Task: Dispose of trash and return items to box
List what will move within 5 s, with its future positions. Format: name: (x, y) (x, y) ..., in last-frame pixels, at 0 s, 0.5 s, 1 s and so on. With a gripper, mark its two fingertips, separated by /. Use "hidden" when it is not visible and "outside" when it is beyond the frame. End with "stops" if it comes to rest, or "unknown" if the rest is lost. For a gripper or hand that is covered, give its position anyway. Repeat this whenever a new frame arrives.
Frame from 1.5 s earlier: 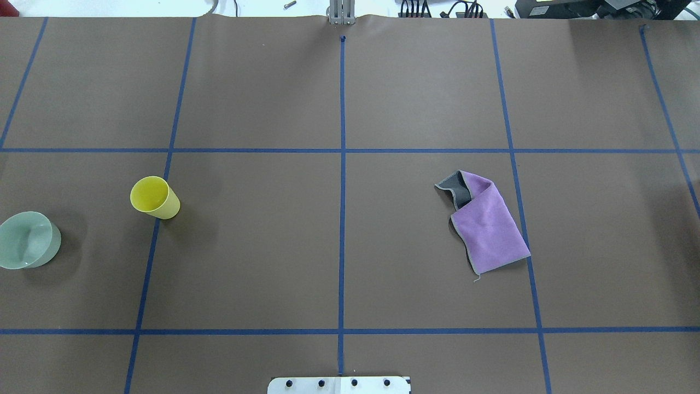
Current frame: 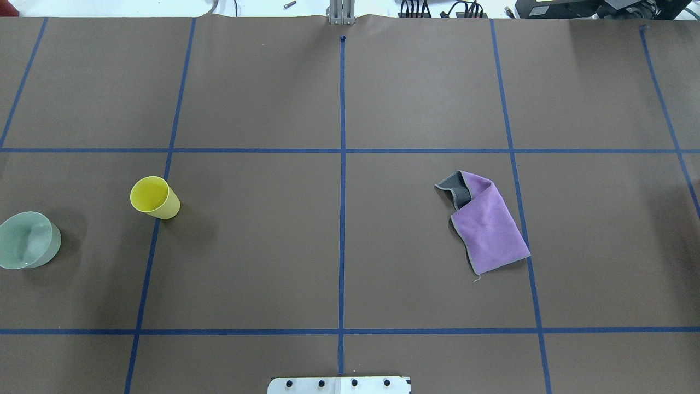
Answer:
pale green bowl: (27, 240) (27, 240) (28, 240) (41, 247) (43, 247) (43, 247) (42, 249) (42, 252) (29, 245) (21, 241) hidden
robot's left gripper: outside outside/(18, 233) outside/(17, 242) (9, 245)/(9, 245) outside outside/(5, 234) outside/(20, 244) (14, 248)/(19, 249) (22, 250)/(23, 250) outside outside

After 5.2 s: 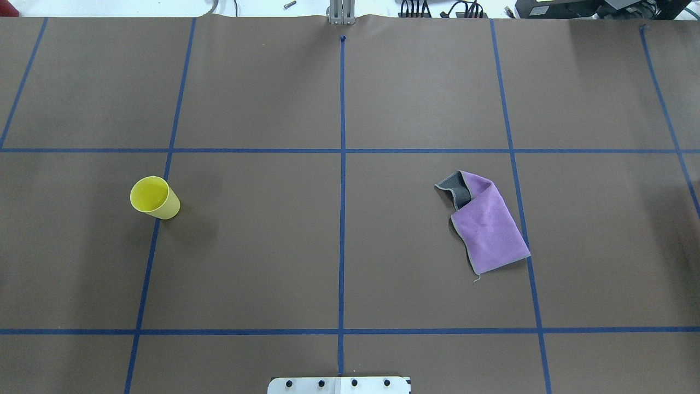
robot's left gripper: outside outside outside outside outside outside outside (25, 140)/(68, 135) (88, 173)/(130, 171) (106, 187)/(143, 186) (116, 191)/(149, 192)
robot's right gripper: outside outside outside outside outside outside (692, 152)/outside (668, 152)/outside (659, 153)/(696, 155) stops

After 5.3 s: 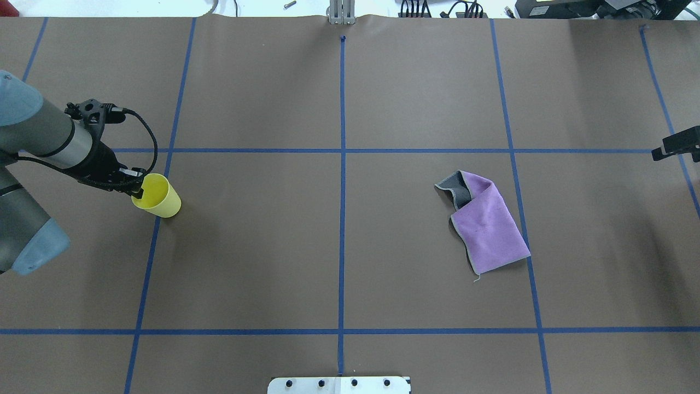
yellow cup: (156, 195) (143, 184) (105, 158) hidden hidden hidden hidden hidden hidden hidden hidden
robot's left gripper: (135, 194)/(142, 194) (130, 186)/(131, 186) (45, 143)/(46, 143) outside outside outside outside outside outside outside outside
robot's right gripper: (654, 157)/(691, 157) (617, 158)/(655, 161) (554, 166)/(593, 170) (521, 175)/(560, 179) (514, 180)/(553, 183) (506, 187)/(544, 189) (501, 195)/(540, 196) (490, 205)/(528, 204) (483, 204)/(521, 203) (484, 206)/(519, 205) (485, 203)/(499, 203)

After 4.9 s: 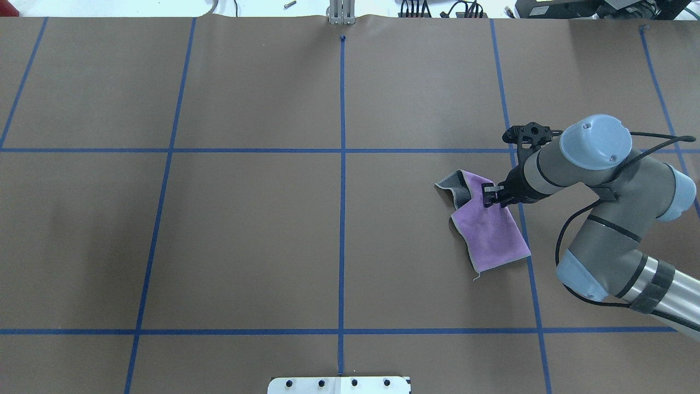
purple and grey cloth: (485, 221) (485, 221) (485, 221) (485, 221) (485, 221) (490, 208) (510, 175) hidden hidden hidden hidden
robot's left gripper: outside outside outside outside outside outside (34, 132)/(68, 128) (132, 140)/(166, 131) (142, 141)/(177, 132) stops
robot's right gripper: (484, 204)/(504, 204) (490, 199)/(490, 199) (490, 182)/(496, 183) (472, 183)/(504, 192) (477, 189)/(498, 196) (493, 183)/(494, 183) (543, 154)/(544, 155) (674, 157)/(675, 157) outside outside outside

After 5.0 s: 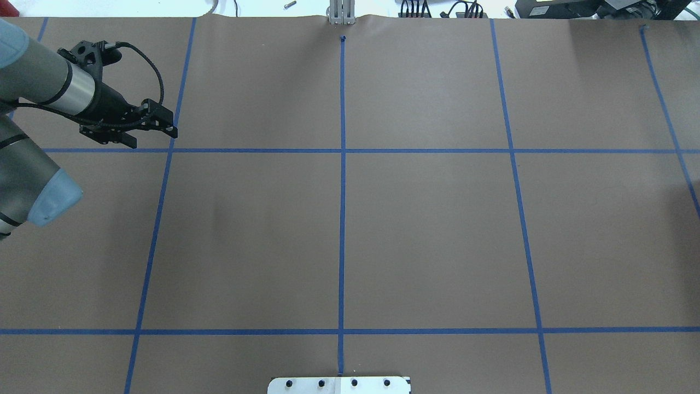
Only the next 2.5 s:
robot's left gripper: (137, 143)/(173, 134) (64, 133)/(103, 134) outside outside outside outside

